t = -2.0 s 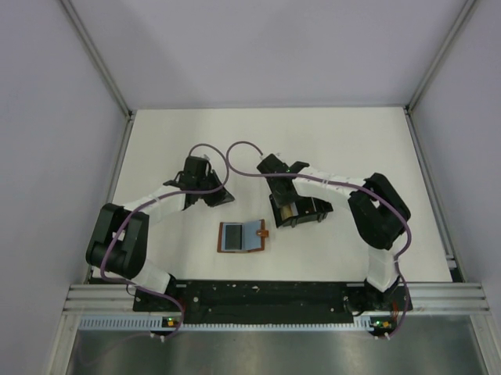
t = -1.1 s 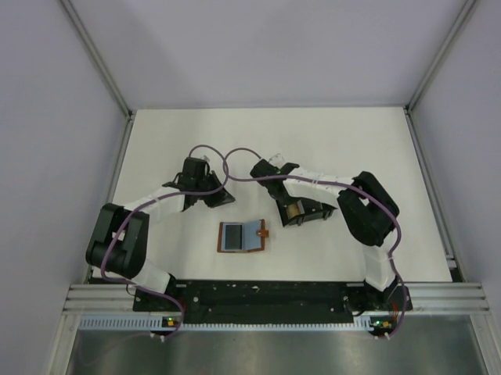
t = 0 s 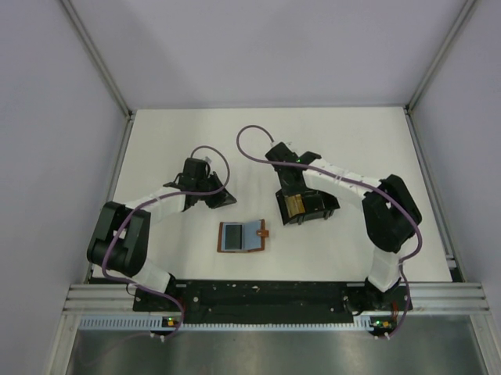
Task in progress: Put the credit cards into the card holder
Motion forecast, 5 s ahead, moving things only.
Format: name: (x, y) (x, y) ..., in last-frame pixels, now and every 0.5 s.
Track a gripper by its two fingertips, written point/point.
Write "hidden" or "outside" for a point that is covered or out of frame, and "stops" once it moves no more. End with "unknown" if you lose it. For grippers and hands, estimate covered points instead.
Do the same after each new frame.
black tray: (307, 206) (308, 206) (308, 204) (308, 202) (312, 199) (318, 196) (324, 193) (327, 191) stops
silver credit card: hidden hidden hidden hidden hidden hidden hidden (293, 214) (258, 222) (253, 226) (262, 233)
gold credit card: (295, 205) (297, 205) (296, 204) (296, 204) hidden hidden hidden hidden (315, 199) stops
robot's left gripper: (235, 200)/(235, 200) (235, 200)/(235, 200) (235, 201)/(235, 201) (235, 202)/(235, 202) (234, 203)/(234, 203) (222, 201)/(232, 194) (213, 219)/(225, 210) (213, 233)/(227, 226) (214, 235)/(227, 228) (212, 236)/(227, 228) (219, 237)/(233, 230)
robot's right gripper: (293, 193)/(293, 193) (294, 194)/(294, 194) (298, 191)/(298, 191) (300, 201)/(302, 200) (303, 200)/(303, 200) (291, 185)/(291, 185) (290, 210)/(290, 210) (292, 209)/(292, 209) (255, 227)/(255, 227) (245, 225)/(245, 225) (263, 233)/(263, 233)

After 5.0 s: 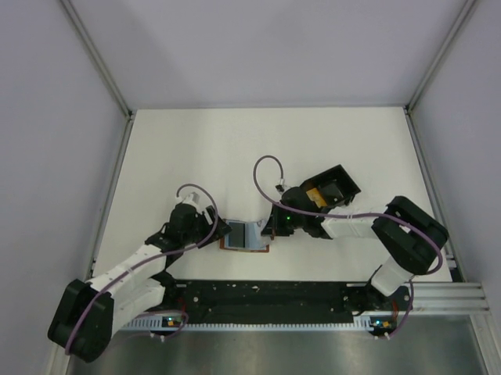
robot's left gripper: (218, 237)/(232, 230) (229, 233)/(232, 232) (236, 230)/(238, 230) (239, 230)/(240, 229) (239, 227)/(239, 227) (227, 238)/(227, 238) (229, 240)/(230, 239) stops
robot's right gripper: (263, 233)/(263, 233) (263, 232)/(263, 232) (263, 232)/(263, 232) (263, 232)/(263, 232) (264, 230)/(264, 230) (277, 220)/(277, 220) (260, 231)/(260, 231) (253, 237)/(253, 237) (254, 236)/(254, 236) (252, 239)/(252, 239) (252, 235)/(252, 235)

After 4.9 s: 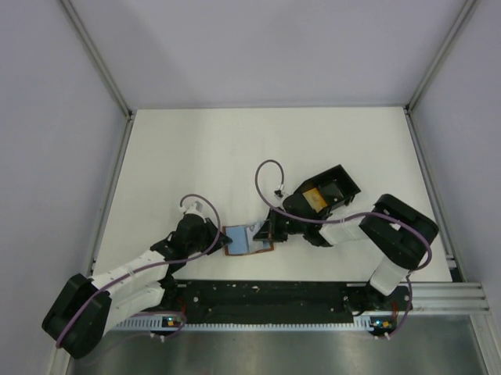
silver credit card: (255, 237) (253, 237) (251, 237) (252, 237) (253, 236) (253, 236) (249, 237) stops
robot's right gripper: (254, 238)/(254, 238) (251, 237)/(251, 237) (248, 238)/(248, 238) (245, 238)/(245, 238) (244, 235)/(249, 236) (251, 233)/(256, 234) (246, 237)/(252, 237) (241, 241)/(248, 240) (237, 241)/(244, 241) (247, 221)/(258, 219) (277, 224)/(289, 222)

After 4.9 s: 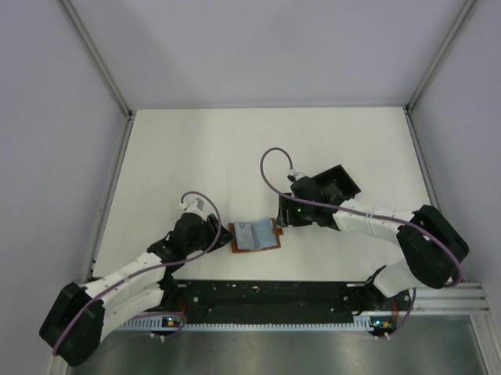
brown leather card holder: (255, 236) (259, 236) (263, 237) (269, 238) (269, 239) (268, 241) (268, 241) (269, 238) (273, 237) (277, 236) (278, 236)
robot's left gripper: (226, 240)/(235, 236) (239, 227)/(247, 224) (254, 221)/(263, 219) (263, 224)/(269, 223) (259, 225)/(266, 224) (258, 224)/(265, 223) (258, 223)/(265, 222) (258, 221)/(265, 220) (267, 217)/(275, 216) (272, 225)/(272, 225) (273, 240)/(273, 240)
robot's right gripper: (277, 223)/(290, 221) (272, 232)/(283, 231) (270, 237)/(280, 237) (283, 232)/(291, 228) (280, 246)/(287, 238) (280, 249)/(286, 239) (283, 242)/(283, 242) (284, 243)/(284, 243) (285, 236)/(285, 236) (287, 234)/(287, 234) (285, 232)/(285, 232)

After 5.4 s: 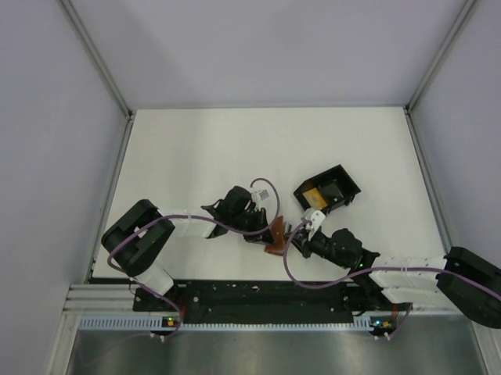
brown leather card holder: (278, 237) (290, 248) (303, 259) (303, 260) (300, 257) (294, 247) (287, 241) (281, 236) (275, 232) (272, 230) (260, 235)
robot's left gripper: (276, 243)/(276, 243) (270, 240)/(270, 240) (266, 234)/(266, 234) (262, 234)/(262, 234) (268, 236)/(273, 235) (270, 244)/(279, 243) (272, 236)/(273, 236) (273, 233)/(273, 233) (261, 231)/(261, 231) (265, 231)/(265, 231) (273, 246)/(273, 246)
robot's right gripper: (285, 234)/(285, 234) (287, 229)/(287, 229) (289, 239)/(293, 235) (299, 216)/(310, 212) (310, 266)/(311, 266) (292, 248)/(294, 248) (287, 246)/(288, 246) (289, 242)/(295, 242) (294, 247)/(306, 248) (273, 236)/(280, 237) (284, 225)/(291, 226)

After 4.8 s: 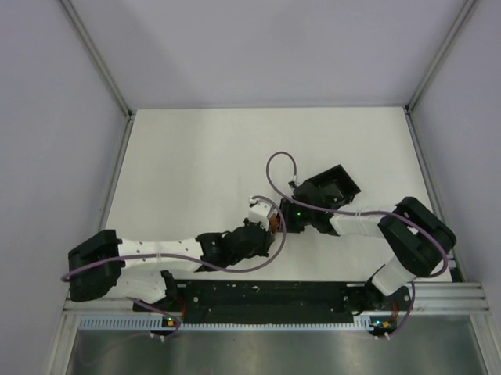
brown leather card holder: (271, 228) (250, 241) hidden (250, 244) (251, 243) (258, 239) (267, 236) (270, 234) stops
robot's left gripper: (273, 238)/(273, 238) (276, 247)/(280, 250) (265, 236)/(281, 243) (218, 233)/(240, 231) (211, 251)/(231, 246) (227, 249)/(245, 244) (246, 235)/(256, 233) (258, 228)/(268, 227) (266, 228)/(278, 229) (264, 228)/(267, 228) (266, 233)/(267, 233)
robot's right gripper: (271, 228)/(277, 229) (295, 227)/(303, 228) (287, 235)/(296, 235) (270, 234)/(280, 232) (266, 243)/(274, 240) (279, 239)/(279, 239) (276, 239)/(276, 239) (276, 239)/(277, 239) (287, 234)/(294, 232) (285, 241)/(297, 226) (281, 243)/(289, 227)

